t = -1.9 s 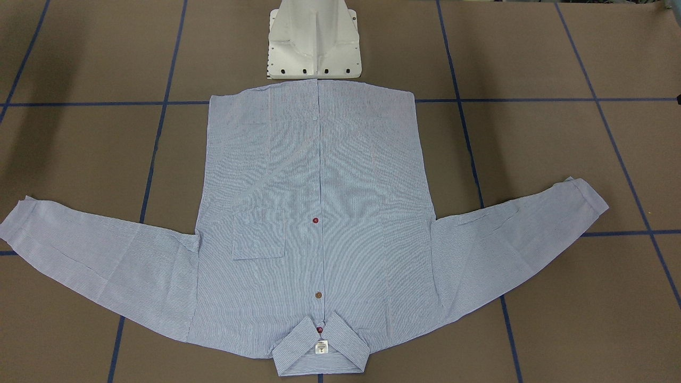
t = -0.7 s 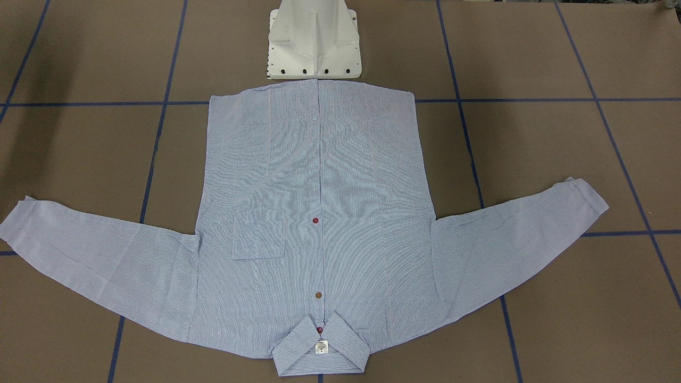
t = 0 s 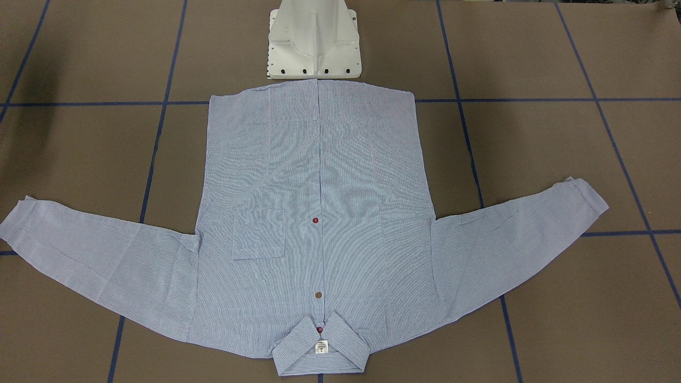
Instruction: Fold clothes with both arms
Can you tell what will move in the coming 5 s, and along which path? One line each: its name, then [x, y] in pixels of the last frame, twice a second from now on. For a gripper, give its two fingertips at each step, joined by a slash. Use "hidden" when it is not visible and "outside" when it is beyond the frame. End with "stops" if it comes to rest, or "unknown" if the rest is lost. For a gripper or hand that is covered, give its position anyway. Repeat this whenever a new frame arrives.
blue striped shirt: [311, 230] [311, 230] [311, 230] [311, 230] [311, 230] [312, 230] [318, 230] [333, 229] [342, 228] [348, 227] [349, 226]
robot's right gripper: outside [2, 190]/outside [29, 199]/[1, 197] [36, 201]/[12, 199] [30, 203]/[25, 202] [33, 200]/[33, 200] [78, 214]/[77, 214] [179, 221]/[179, 221] [285, 219]/[285, 219] [351, 222]/[351, 222] [377, 215]/[376, 215]

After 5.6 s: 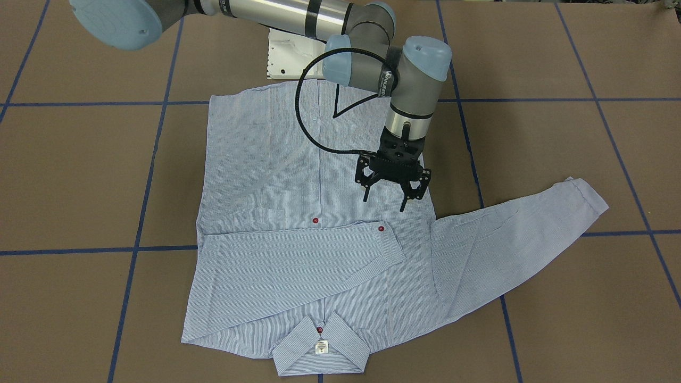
robot's left gripper: outside outside outside/[648, 139] [651, 171]/[611, 154] [619, 177]/[587, 166] [597, 176]/[578, 170] [591, 183]/[576, 180] [587, 195]/[572, 191] [587, 193]/[571, 189] [584, 190]/[574, 188] [571, 181]/[570, 180]
robot's right gripper: [399, 210]/[367, 201] [364, 237]/[321, 220] [256, 253]/[207, 241] [114, 233]/[58, 233] outside outside stops

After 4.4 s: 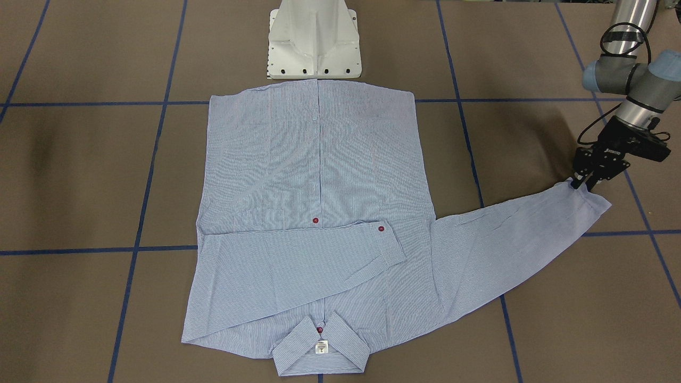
blue striped shirt: [351, 226] [348, 226] [345, 226] [338, 225] [322, 223] [316, 222] stops
robot's left gripper: [586, 191]/[572, 187] [576, 185]/[575, 185] [551, 174]/[550, 173] [485, 195]/[484, 194] [376, 197]/[374, 196] [309, 185]/[308, 185] [281, 182]/[268, 177] [283, 174]/[248, 159] [317, 150]/[280, 134] [354, 134]/[318, 116] [401, 128]/[368, 115]
robot's right gripper: outside outside outside outside outside outside outside outside [11, 171]/outside [108, 132]/[68, 133] [172, 103]/[137, 103]

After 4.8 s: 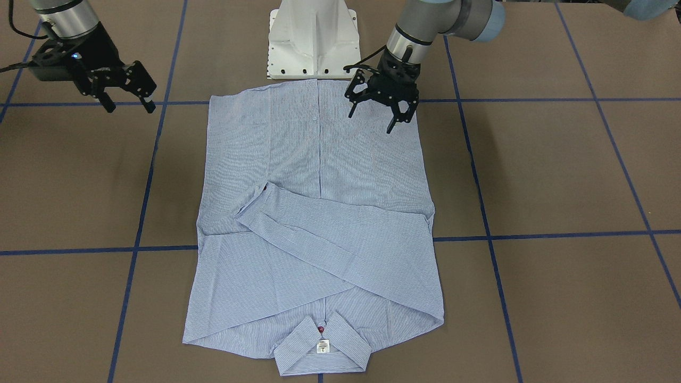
robot's left gripper: [386, 132]/[351, 117] [409, 117]/[377, 107] [412, 100]/[381, 94] [415, 97]/[390, 95] [416, 97]/[393, 96] [414, 98]/[397, 97] [410, 99]/[401, 98] [404, 98]/[404, 98] [401, 96]/[401, 96] stops
robot's right gripper: [152, 112]/[115, 112] [191, 96]/[157, 95] [201, 89]/[167, 89] [202, 88]/[169, 89] [203, 88]/[169, 89] [202, 88]/[168, 89] [202, 88]/[168, 89] [203, 88]/[169, 88] [208, 85]/[175, 85] [214, 86]/[185, 85] [224, 95]/[202, 94]

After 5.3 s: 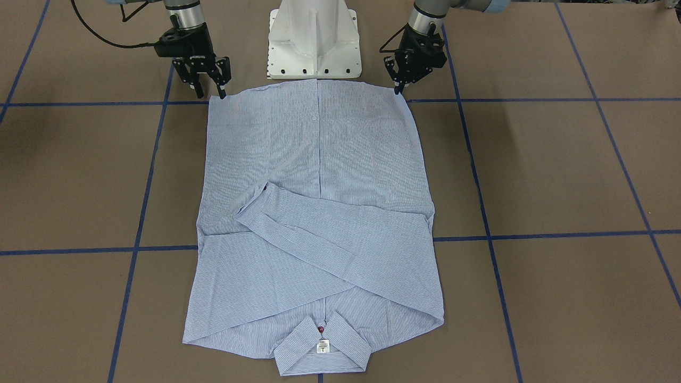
blue striped shirt: [315, 222] [315, 222] [315, 222] [315, 222] [315, 222] [314, 222] [314, 221] [312, 199] [311, 176] [310, 163] [311, 181]
robot's left gripper: [397, 94]/[397, 94] [397, 93]/[396, 93] [396, 92]/[395, 92] [395, 90]/[394, 90] [394, 89]/[394, 89] [393, 88]/[393, 88] [391, 83]/[391, 82] [395, 38]/[395, 38] [406, 7]/[406, 6] [405, 69]/[405, 69] [427, 116]/[426, 116]
robot's right gripper: [224, 99]/[203, 98] [220, 99]/[209, 99] [216, 100]/[212, 100] [216, 100]/[210, 100] [215, 100]/[210, 100] [215, 100]/[212, 100] [213, 94]/[212, 94] [198, 34]/[197, 34] [197, 18]/[197, 17] [176, 59]/[176, 59] [192, 126]/[192, 126]

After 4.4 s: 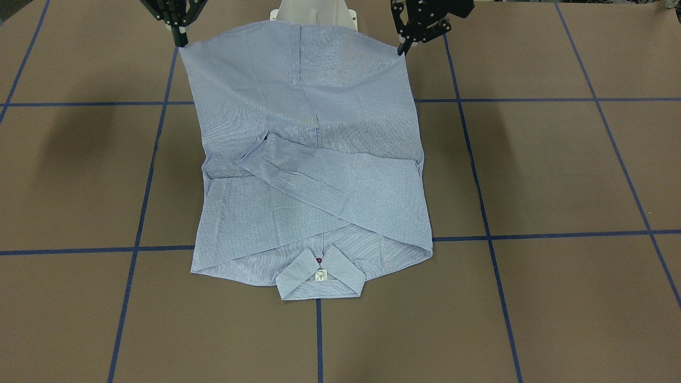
blue striped shirt: [310, 159] [311, 177] [312, 195] [313, 213] [314, 215] [314, 216] stops
robot's left gripper: [402, 56]/[401, 56] [427, 99]/[426, 99] [417, 180]/[417, 180] [430, 223]/[429, 223] [429, 240]/[428, 240] [430, 246]/[429, 246] [437, 251]/[437, 251] [464, 253]/[431, 241] [470, 225]/[431, 209] [442, 188]/[411, 173] [435, 173]/[413, 161]
robot's right gripper: [183, 47]/[183, 47] [187, 108]/[187, 108] [197, 178]/[196, 178] [176, 224]/[176, 224] [176, 251]/[176, 251] [182, 255]/[182, 255] [188, 256]/[187, 256] [197, 254]/[175, 249] [204, 251]/[163, 241] stops

